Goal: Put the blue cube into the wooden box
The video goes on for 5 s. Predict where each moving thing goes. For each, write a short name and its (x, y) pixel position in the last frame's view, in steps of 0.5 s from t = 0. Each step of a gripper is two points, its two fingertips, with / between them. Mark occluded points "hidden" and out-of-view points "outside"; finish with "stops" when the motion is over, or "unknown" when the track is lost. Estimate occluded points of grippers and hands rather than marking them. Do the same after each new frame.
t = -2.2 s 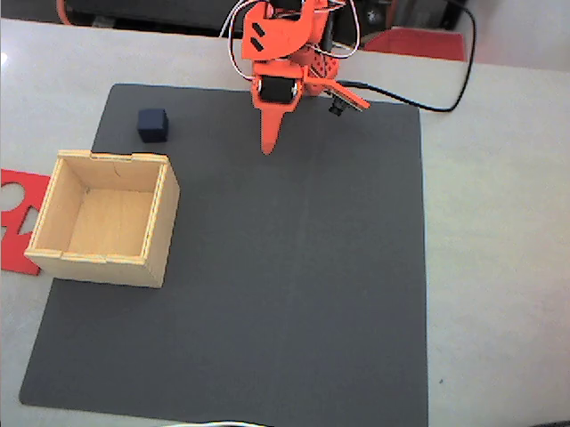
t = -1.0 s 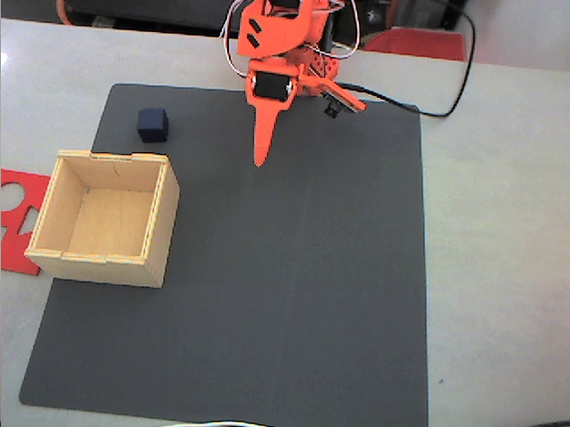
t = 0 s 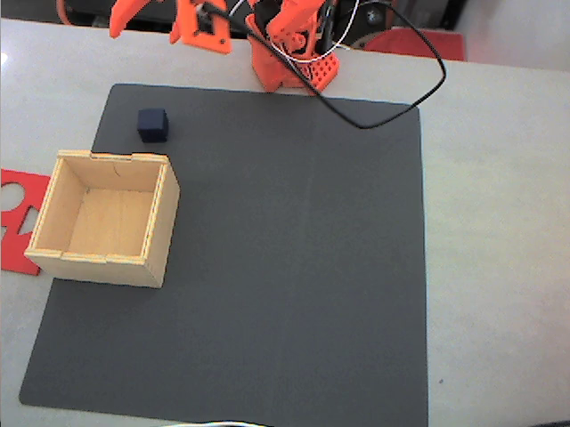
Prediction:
gripper: (169, 43)/(119, 42) (162, 87)/(115, 92) (166, 110)/(123, 117) (174, 119)/(137, 128) (175, 99)/(140, 108) (148, 105)/(113, 116) (161, 124)/(129, 140) (179, 113)/(149, 132) (178, 99)/(149, 118) (168, 93)/(139, 110) (169, 104)/(142, 123)

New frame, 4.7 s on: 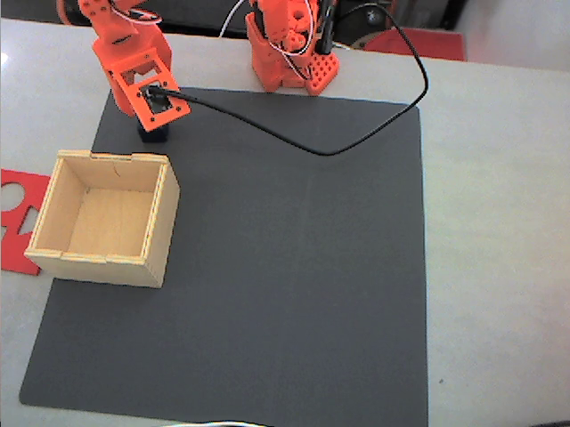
dark blue cube: (152, 125) hidden (179, 142) (182, 142) (185, 141) (175, 130) (148, 105) (122, 81) (100, 115) (79, 164) (76, 198)
gripper: (166, 97)/(138, 115) (169, 109)/(145, 125) (175, 121)/(173, 123) (195, 116)/(182, 153) (197, 113)/(186, 152) (192, 117)/(186, 134) (197, 120)/(191, 137) (152, 80)/(139, 91) (51, 98)/(31, 104) (48, 158)/(30, 169) (90, 195)/(76, 209)

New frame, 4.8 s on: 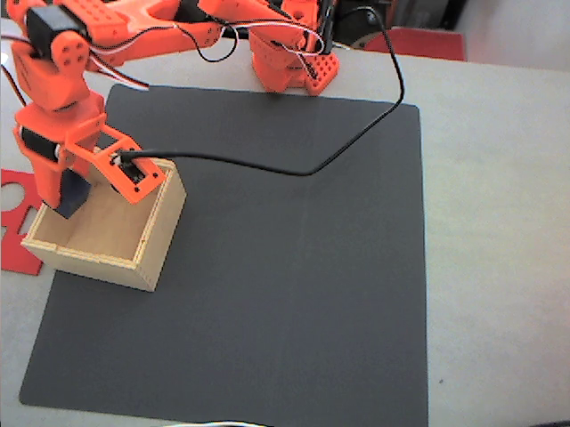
dark blue cube: (67, 193) (91, 205) (102, 216) (103, 225) stops
gripper: (75, 186)/(60, 200) (106, 200)/(93, 215) (113, 203)/(100, 220) (116, 208)/(98, 233) (93, 192)/(93, 192) (150, 72)/(150, 72) outside (252, 32)/(252, 32) (267, 144)/(267, 144) (267, 149)/(267, 149) (263, 148)/(263, 148)

